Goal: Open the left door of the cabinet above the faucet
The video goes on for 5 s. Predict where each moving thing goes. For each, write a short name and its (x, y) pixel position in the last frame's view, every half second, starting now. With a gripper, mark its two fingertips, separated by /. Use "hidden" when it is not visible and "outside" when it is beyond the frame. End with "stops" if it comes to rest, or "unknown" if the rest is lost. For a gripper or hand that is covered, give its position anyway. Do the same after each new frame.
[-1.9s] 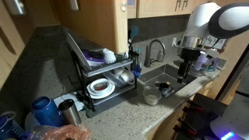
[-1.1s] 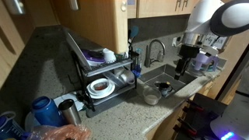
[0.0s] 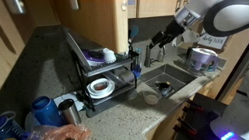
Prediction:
gripper: (159, 47)/(150, 48) (161, 33)/(150, 33) (170, 24)/(159, 22) (180, 18)/(167, 16) (182, 14)/(170, 11) (182, 14)/(170, 12) (181, 11)/(170, 8) (183, 5)/(172, 1) outside outside outside

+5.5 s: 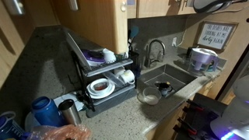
wooden cabinet door: (159, 8) (159, 8) (159, 8) (159, 8) (159, 8) (159, 8) (160, 8) (162, 8) (163, 8) (165, 8) (167, 9)

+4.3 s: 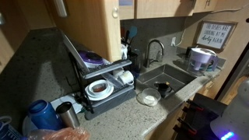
wooden cabinet door: (164, 8) (166, 8) (169, 9) (170, 9) (170, 9) (171, 9) (172, 9) (172, 9) (173, 9) (175, 9) (179, 9)

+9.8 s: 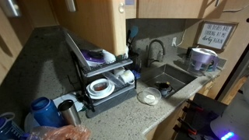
wooden cabinet door: (181, 9) (182, 9) (183, 9) (185, 9) (186, 10) (186, 10) (185, 10) (183, 10) stops

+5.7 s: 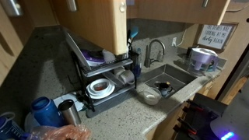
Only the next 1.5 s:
gripper: (190, 14)/(190, 14) (193, 26)/(193, 26) (198, 31)/(194, 32) (199, 31)/(194, 32)

